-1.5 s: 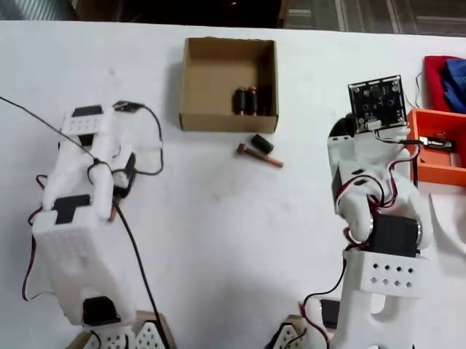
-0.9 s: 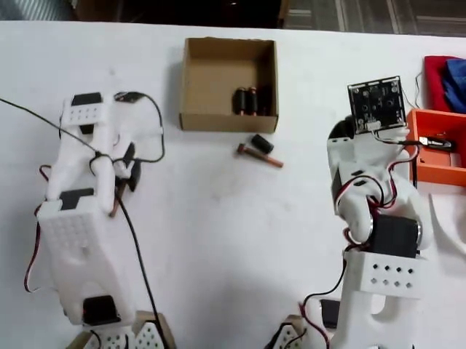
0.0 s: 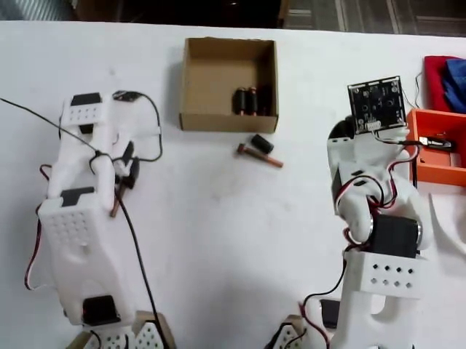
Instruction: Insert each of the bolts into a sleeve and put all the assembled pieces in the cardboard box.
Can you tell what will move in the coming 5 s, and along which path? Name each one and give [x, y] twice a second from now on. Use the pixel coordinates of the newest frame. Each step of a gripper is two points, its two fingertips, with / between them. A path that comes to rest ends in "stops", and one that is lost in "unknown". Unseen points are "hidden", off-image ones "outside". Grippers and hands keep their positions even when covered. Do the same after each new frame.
copper bolt: [120, 195] [117, 183] [115, 171] [89, 140] [86, 144] [173, 106] [216, 108] [242, 123] [248, 140] [249, 157] [258, 158]
black sleeve: [352, 124] [352, 124] [352, 124] [331, 139] [274, 155] [253, 158] [251, 159] [250, 160] [251, 162] [252, 164] [259, 161]
left gripper: [119, 183]/[131, 188] [115, 172]/[126, 176] [112, 161]/[122, 165] [83, 127]/[95, 127] [77, 131]/[92, 131] [158, 92]/[175, 93] [200, 93]/[217, 95] [227, 107]/[244, 109] [233, 124]/[254, 129] [234, 143]/[258, 151] [168, 111]/[193, 121]
right gripper: [343, 121]/[360, 120] [343, 121]/[360, 120] [343, 121]/[360, 119] [321, 135]/[339, 135] [263, 150]/[282, 145] [242, 153]/[262, 147] [239, 154]/[260, 147] [239, 155]/[260, 148] [240, 157]/[261, 150] [241, 158]/[263, 152] [248, 154]/[269, 147]

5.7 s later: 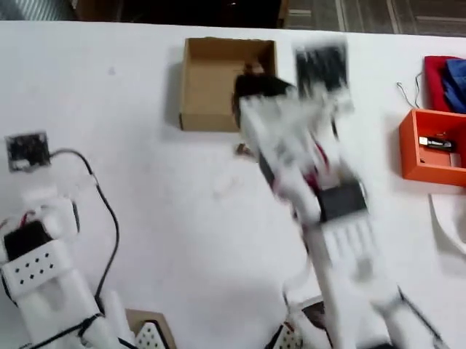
left gripper: [45, 212]/[61, 212] [52, 223]/[67, 223] [59, 234]/[74, 234] [64, 244]/[79, 244] stops
right gripper: [242, 79]/[263, 76] [237, 86]/[255, 84] [231, 94]/[248, 92] [227, 101]/[241, 98] [225, 102]/[240, 100] [224, 103]/[238, 101] [219, 104]/[233, 102] [218, 104]/[232, 103] [217, 104]/[234, 103] [231, 98]/[248, 97] [253, 88]/[271, 88]

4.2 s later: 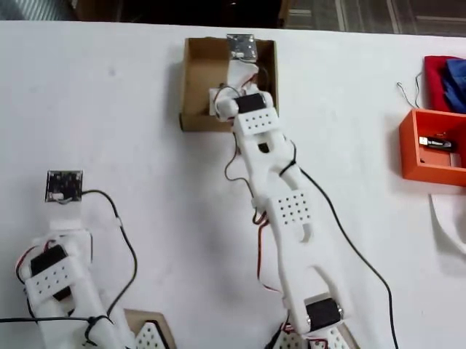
copper bolt: [259, 156] [259, 156] [259, 156] [259, 156] [259, 156] [259, 156] [259, 156] [259, 156] [257, 165] [255, 173] hidden
right gripper: [217, 104]/[234, 103] [240, 94]/[258, 93] [263, 85]/[281, 84] [285, 75]/[304, 75] [267, 135]/[281, 124] [257, 151]/[271, 137] [257, 151]/[269, 138] [258, 150]/[268, 139] [259, 148]/[268, 137] [250, 165]/[259, 153] [236, 198]/[244, 187]

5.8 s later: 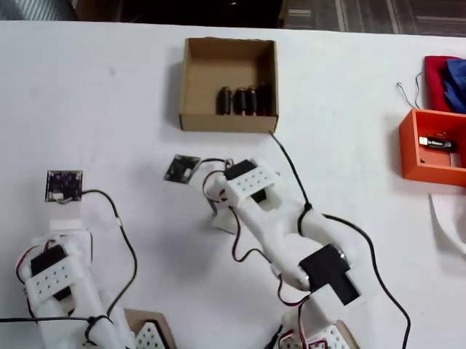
black sleeve: hidden hidden hidden [325, 103] [375, 79] [406, 64] [402, 63] [398, 63] stops
left gripper: [64, 244]/[79, 244] [64, 244]/[79, 244] [64, 244]/[79, 244] [66, 235]/[80, 235] [107, 186]/[122, 187] [154, 159]/[169, 161] [188, 161]/[201, 166] [221, 163]/[233, 171] [235, 165]/[246, 175] [237, 166]/[247, 177] [238, 167]/[246, 178]
right gripper: [234, 209]/[242, 198] [232, 204]/[240, 193] [231, 199]/[239, 188] [282, 139]/[297, 132] [361, 80]/[384, 84] [390, 62]/[415, 71] [387, 62]/[411, 70] [384, 62]/[408, 70] stops

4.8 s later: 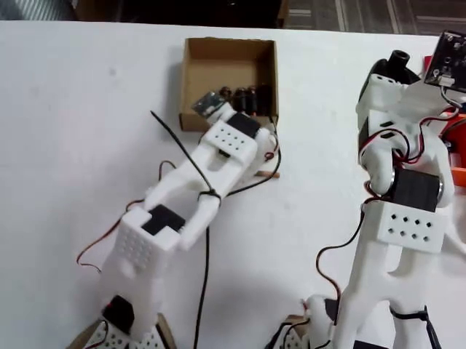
copper bolt: [255, 173] [255, 173] [252, 179] [231, 198] [193, 175] [154, 168] [115, 160] [113, 161] [113, 165] stops
left gripper: [237, 167]/[247, 179] [238, 168]/[244, 178] [236, 174]/[241, 180] [220, 190]/[230, 186] [188, 163]/[199, 166] [151, 157]/[161, 161] [113, 151]/[123, 156] [111, 154]/[120, 158] [111, 160]/[121, 164] stops

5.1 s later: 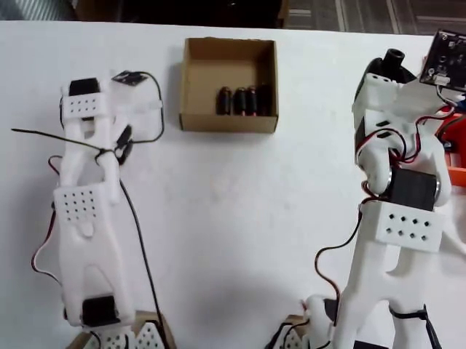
copper bolt: [115, 164] [104, 150] [93, 135] [86, 136] [92, 108] [160, 49] [256, 41] [260, 43] [263, 44] [264, 52] [267, 48]
black sleeve: [393, 61] [347, 70] [301, 78] [281, 75] [242, 82] [248, 91] hidden hidden hidden hidden hidden
left gripper: [112, 159]/[122, 164] [97, 140]/[109, 143] [82, 122]/[96, 122] [72, 127]/[89, 125] [70, 105]/[87, 100] [137, 38]/[157, 33] [236, 25]/[257, 28] [243, 25]/[264, 29] [250, 25]/[271, 31] [252, 33]/[273, 40] [255, 29]/[275, 35]
right gripper: [379, 60]/[403, 68] [334, 69]/[356, 74] [289, 78]/[310, 80] [270, 75]/[291, 76] [231, 85]/[253, 82] [236, 92]/[259, 88] [242, 90]/[264, 85] [246, 89]/[269, 84] [250, 88]/[273, 83] [253, 88]/[275, 84] [257, 85]/[280, 81]

